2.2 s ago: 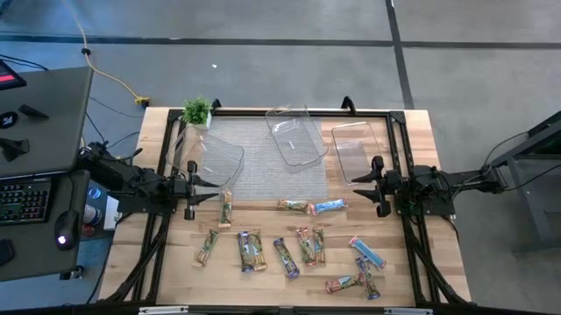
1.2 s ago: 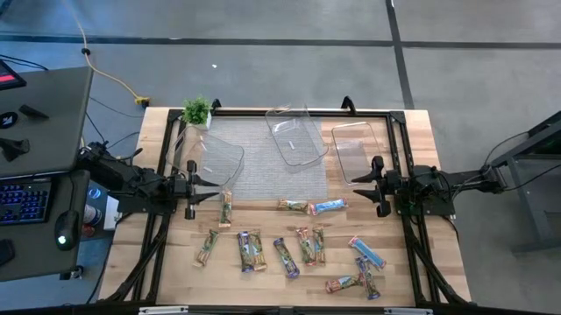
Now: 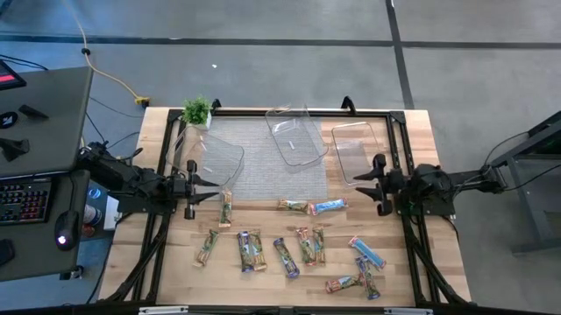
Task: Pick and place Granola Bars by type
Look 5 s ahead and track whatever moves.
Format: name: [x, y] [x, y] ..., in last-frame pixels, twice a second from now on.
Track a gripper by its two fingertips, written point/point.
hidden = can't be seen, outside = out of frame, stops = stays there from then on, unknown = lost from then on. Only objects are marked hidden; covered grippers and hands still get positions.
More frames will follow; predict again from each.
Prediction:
green and gold granola bar: [294, 206] [294, 206] [294, 206] [294, 206] [294, 206] [294, 206] [294, 204] [286, 179] [296, 121] [296, 128] hidden
robot's left gripper: [219, 186]/[219, 193] [215, 176]/[215, 183] [202, 154]/[204, 161] [218, 153]/[220, 160] stops
robot's right gripper: [355, 188]/[354, 179] [362, 176]/[362, 167] [343, 170]/[344, 161] [301, 193]/[301, 185] [297, 210]/[297, 203] [297, 210]/[297, 203] [297, 208]/[297, 204] [287, 182]/[288, 179] [295, 125]/[296, 123] [295, 139]/[296, 136] [300, 137]/[301, 134]

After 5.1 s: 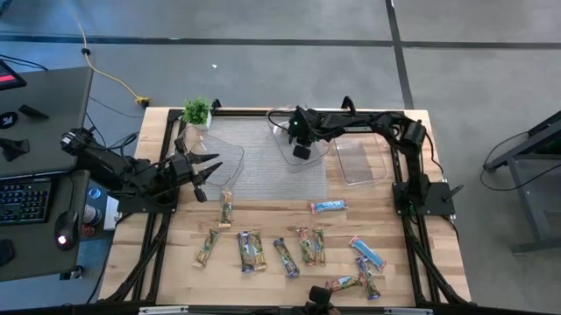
green and gold granola bar: [258, 250] [258, 250] [258, 250] [258, 250] [258, 250] [258, 250] [258, 250] [257, 250] [257, 251] [255, 239] [261, 181]
robot's left gripper: [220, 155]/[223, 162] [220, 155]/[223, 162] [220, 156]/[223, 162] [222, 161]/[224, 168] [222, 162]/[225, 169] [223, 162]/[225, 169] [226, 174]/[227, 181] [227, 175]/[227, 182] [227, 181]/[227, 188] stops
robot's right gripper: [299, 138]/[300, 135] [298, 136]/[299, 132] [285, 136]/[285, 132] [263, 159]/[262, 155] [259, 192]/[256, 184] [267, 237]/[259, 227] [266, 264]/[256, 254] [267, 257]/[255, 251] [261, 255]/[250, 250] [256, 245]/[253, 243] [260, 175]/[260, 174]

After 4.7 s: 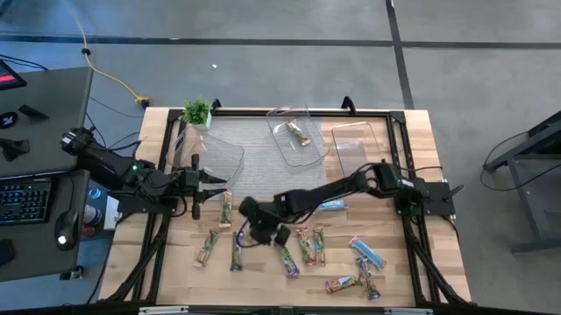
green and gold granola bar: [253, 231] [266, 148] [275, 135] [285, 139] [294, 143] [296, 145] stops
robot's left gripper: [227, 182]/[227, 189] [227, 182]/[227, 189] [227, 182]/[227, 189] [227, 182]/[227, 189] [227, 182]/[227, 189] [231, 183]/[232, 189] [227, 204]/[231, 208] [222, 214]/[227, 216] [223, 213]/[229, 215] [227, 214]/[232, 217] [228, 209]/[236, 217]
robot's right gripper: [253, 228]/[251, 227] [284, 132]/[283, 130] [295, 122]/[296, 120] [298, 131]/[299, 128] [284, 137]/[284, 131] [267, 157]/[266, 150] stops

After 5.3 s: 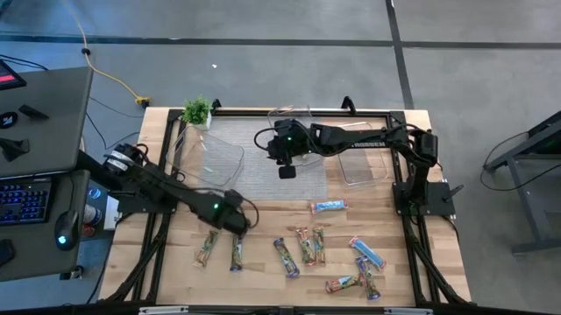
green and gold granola bar: hidden hidden hidden hidden hidden hidden hidden hidden [286, 169] [298, 152] [306, 143]
robot's left gripper: [226, 208]/[237, 217] [232, 213]/[244, 220] [232, 215]/[245, 218] [229, 211]/[241, 216] [248, 213]/[252, 226] [253, 207]/[250, 221] [250, 202]/[246, 215] [255, 198]/[255, 203] [289, 148]/[290, 154] [302, 129]/[303, 135] [303, 130]/[305, 141]
robot's right gripper: [268, 157]/[267, 150] [267, 157]/[267, 150] [269, 164]/[268, 157] [268, 162]/[267, 155] [267, 162]/[267, 155] [269, 163]/[268, 156] [282, 160]/[281, 153] [291, 168]/[291, 161] [321, 160]/[323, 152] [326, 159]/[328, 151] [325, 159]/[327, 151]

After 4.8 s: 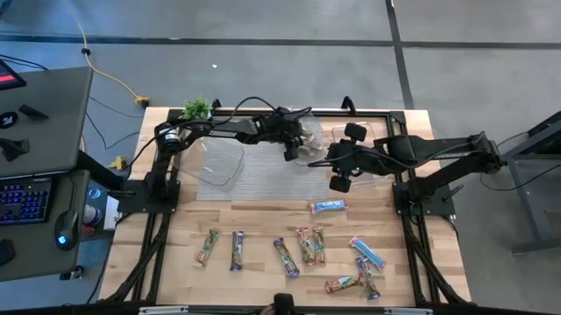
green and gold granola bar: [206, 248] [206, 248] [206, 248] [206, 248] [206, 248] hidden hidden hidden [274, 155] [289, 133] [297, 129]
robot's left gripper: [302, 133]/[303, 142] [302, 128]/[303, 141] [254, 163]/[255, 175] [220, 211]/[227, 220] [203, 234]/[214, 241] [204, 241]/[214, 249] [210, 241]/[214, 245] [238, 199]/[240, 202] [281, 139]/[283, 142] [290, 115]/[292, 118] [294, 118]/[297, 123]
robot's right gripper: [326, 159]/[328, 151] [325, 159]/[327, 152] [325, 157]/[327, 150] [323, 153]/[326, 145] [320, 152]/[323, 144] [316, 153]/[319, 146] [307, 158]/[309, 150] [308, 161]/[309, 154] [324, 167]/[326, 160] [335, 163]/[338, 157] [334, 163]/[338, 156]

